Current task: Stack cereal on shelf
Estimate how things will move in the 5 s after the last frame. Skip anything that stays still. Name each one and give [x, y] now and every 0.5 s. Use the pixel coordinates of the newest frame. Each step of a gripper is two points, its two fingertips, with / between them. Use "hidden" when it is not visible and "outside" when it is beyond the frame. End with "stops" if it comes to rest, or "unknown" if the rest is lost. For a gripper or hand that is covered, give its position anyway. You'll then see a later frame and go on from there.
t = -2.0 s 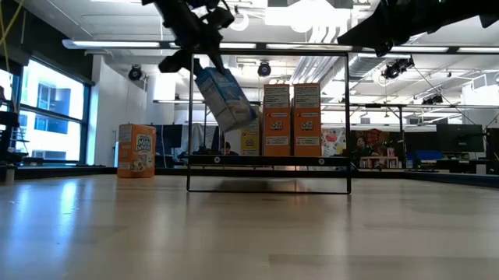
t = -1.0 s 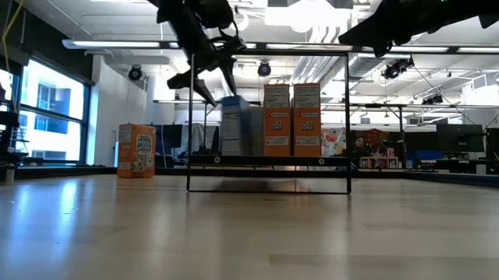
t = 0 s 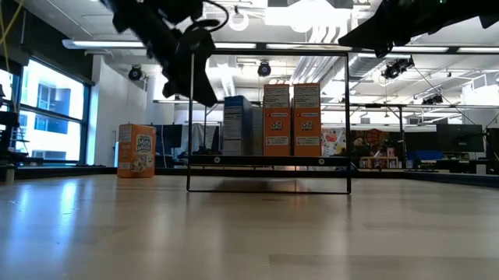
blue cereal box: [238, 128] [240, 128] [243, 128] [246, 128] stops
orange Mini-Wheats cereal box: [136, 151] [136, 151] [136, 151] [136, 151] [136, 151] [136, 151] [136, 151] [136, 151] [137, 151] [142, 135] [147, 116]
left gripper: [211, 107]/[217, 102] [218, 112]/[223, 107] [226, 116]/[230, 113] [233, 122]/[236, 119] [235, 127]/[238, 124] [213, 115]/[217, 112] [160, 106]/[168, 103] [132, 118]/[146, 117] [129, 131]/[143, 131] [131, 116]/[146, 116] [133, 96]/[150, 95]

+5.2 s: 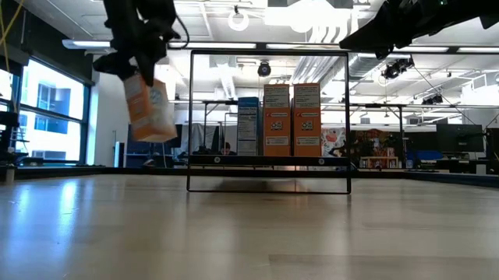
orange Mini-Wheats cereal box: [150, 108] [189, 93] [220, 98] [232, 112] [232, 118] [231, 118] [232, 118] [236, 119] [243, 120] [249, 121] [249, 121]
left gripper: [134, 88]/[151, 87] [171, 77]/[189, 70] [198, 85]/[220, 74] [209, 100]/[233, 81] [204, 81]/[220, 57] [201, 73]/[210, 56] [204, 85]/[210, 79] [216, 91]/[221, 89] [234, 94]/[239, 91] [252, 96]/[257, 93] [248, 80]/[254, 76]

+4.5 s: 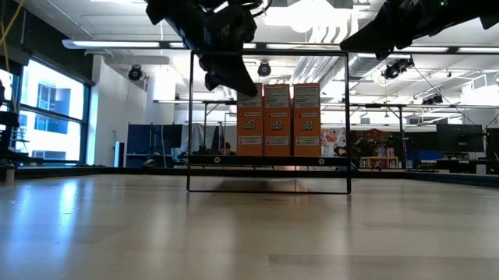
left gripper: [252, 96]/[257, 93] [248, 80]/[254, 76] [231, 68]/[235, 64] [201, 71]/[203, 67] [176, 75]/[178, 72] [157, 71]/[158, 67] [143, 67]/[145, 64] [141, 76]/[143, 73] [137, 91]/[139, 88] stops
right gripper: [341, 48]/[339, 44] [341, 47]/[340, 43] [343, 53]/[341, 49] [342, 62]/[340, 58] [352, 80]/[350, 76] [363, 96]/[362, 92] [380, 80]/[379, 77] [379, 85]/[377, 81] stops

